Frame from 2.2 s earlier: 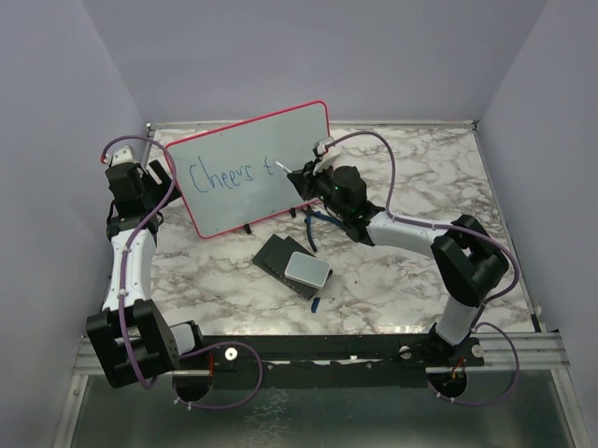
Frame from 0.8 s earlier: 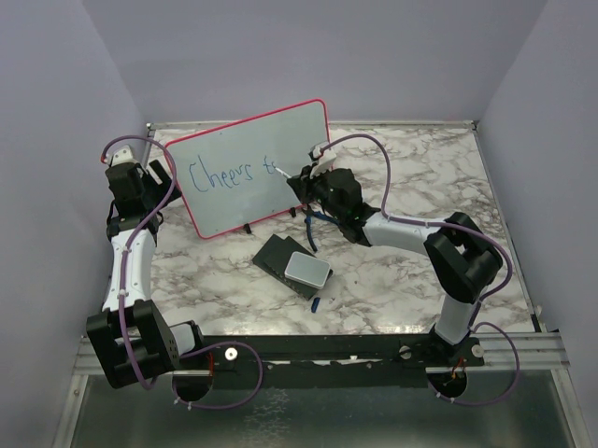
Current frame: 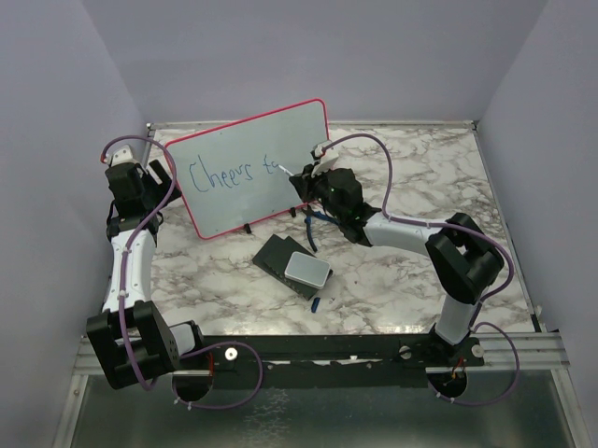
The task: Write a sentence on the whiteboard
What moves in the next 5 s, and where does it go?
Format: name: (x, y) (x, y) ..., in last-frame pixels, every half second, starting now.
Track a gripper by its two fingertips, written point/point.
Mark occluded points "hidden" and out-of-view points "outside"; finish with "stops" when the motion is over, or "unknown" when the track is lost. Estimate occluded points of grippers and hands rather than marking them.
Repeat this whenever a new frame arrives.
white marker pen: (290, 174) (289, 171) (290, 172) (295, 171) (306, 161) (303, 164) (302, 168) stops
robot's right gripper: (293, 176)/(295, 175) (292, 172)/(294, 171) (288, 171)/(290, 170) (297, 171)/(299, 170) (307, 165)/(309, 165) (305, 167)/(307, 167) (305, 171)/(307, 170) stops

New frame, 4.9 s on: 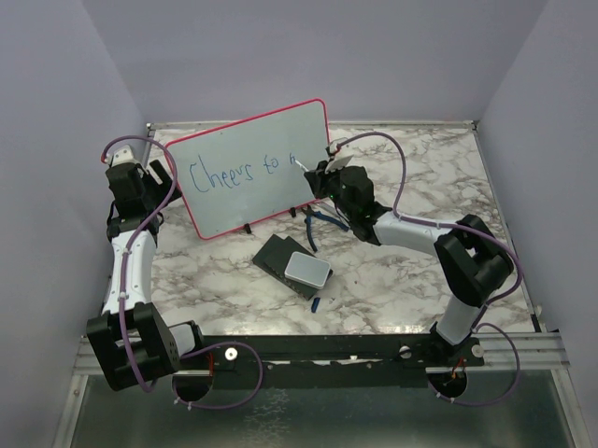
white marker pen: (306, 169) (309, 171) (312, 169) (312, 166) (312, 166) (313, 165) (313, 162) (310, 163) (309, 166) (312, 168) (319, 172)
robot's right gripper: (308, 172)/(310, 171) (310, 174)/(312, 174) (315, 172)/(317, 171) (314, 169)/(316, 169) (314, 168)/(315, 168) (315, 168)/(317, 167) (316, 165)/(318, 165) (313, 164)/(315, 164) (311, 168)/(313, 167) (315, 171)/(317, 171) (320, 174)/(322, 173)

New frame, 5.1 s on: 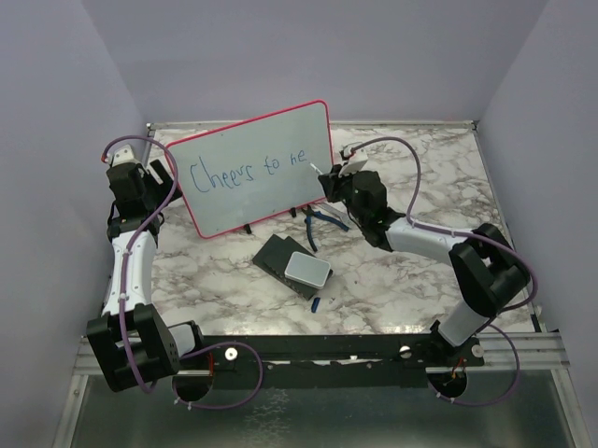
white marker pen: (320, 174) (320, 163) (319, 160) (319, 165) (320, 168) (321, 167) (321, 165) (322, 166) (322, 160) (323, 154) (309, 163)
robot's right gripper: (322, 175)/(324, 174) (321, 164)/(323, 164) (320, 162)/(322, 162) (321, 164)/(323, 164) (322, 171)/(324, 171) (322, 164)/(324, 163) (323, 167)/(325, 166) (325, 171)/(327, 170) (324, 161)/(326, 160) (325, 157)/(327, 156) (330, 151)/(332, 151)

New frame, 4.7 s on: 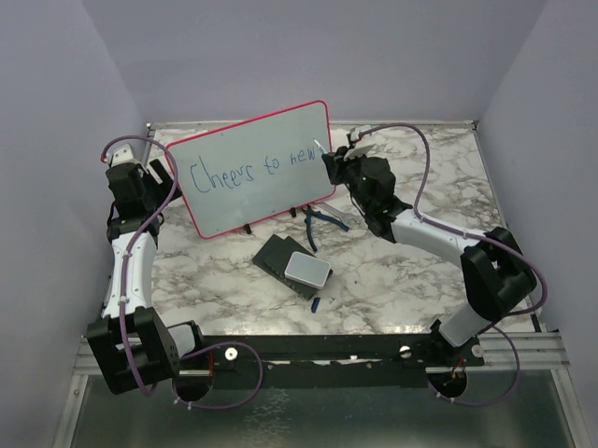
white marker pen: (323, 151) (299, 172) (278, 192) (267, 203) (264, 203) (261, 203) (260, 203) (262, 206) (266, 213) (265, 214) (260, 213)
robot's right gripper: (326, 153)/(328, 153) (325, 155)/(327, 154) (276, 198)/(278, 197) (267, 205)/(269, 203) (265, 203)/(266, 202) (263, 203)/(265, 201) (262, 203)/(263, 202) (263, 206)/(264, 204) (269, 214)/(271, 213) (267, 213)/(268, 212) (261, 215)/(262, 214)

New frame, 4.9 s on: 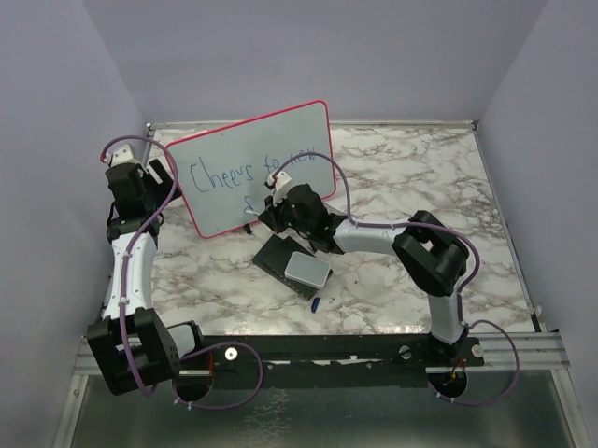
white marker pen: (259, 215) (266, 208) (269, 203) (266, 204) (268, 204) (278, 203) (271, 194) (269, 195) (270, 204) (275, 211) (280, 205)
robot's right gripper: (261, 215)/(262, 214) (270, 210)/(271, 209) (270, 204)/(272, 203) (266, 205)/(268, 204) (270, 205)/(271, 204) (278, 204)/(279, 203) (273, 196)/(274, 194) (269, 197)/(271, 195) (271, 204)/(272, 203) (276, 212)/(278, 210) (281, 206)/(282, 205)

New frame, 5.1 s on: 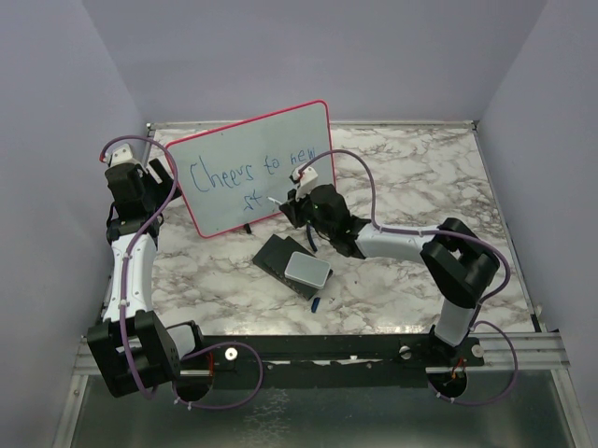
white marker pen: (280, 203) (284, 198) (283, 199) (282, 200) (281, 199) (282, 197) (282, 196) (285, 195) (289, 194) (293, 193) (302, 196)
robot's right gripper: (282, 205)/(283, 204) (284, 199)/(286, 198) (284, 201)/(286, 200) (283, 202)/(285, 201) (283, 200)/(284, 199) (283, 198)/(285, 197) (284, 196)/(286, 195) (288, 201)/(289, 200) (290, 201)/(291, 200) (295, 195)/(297, 194) (303, 200)/(305, 199)

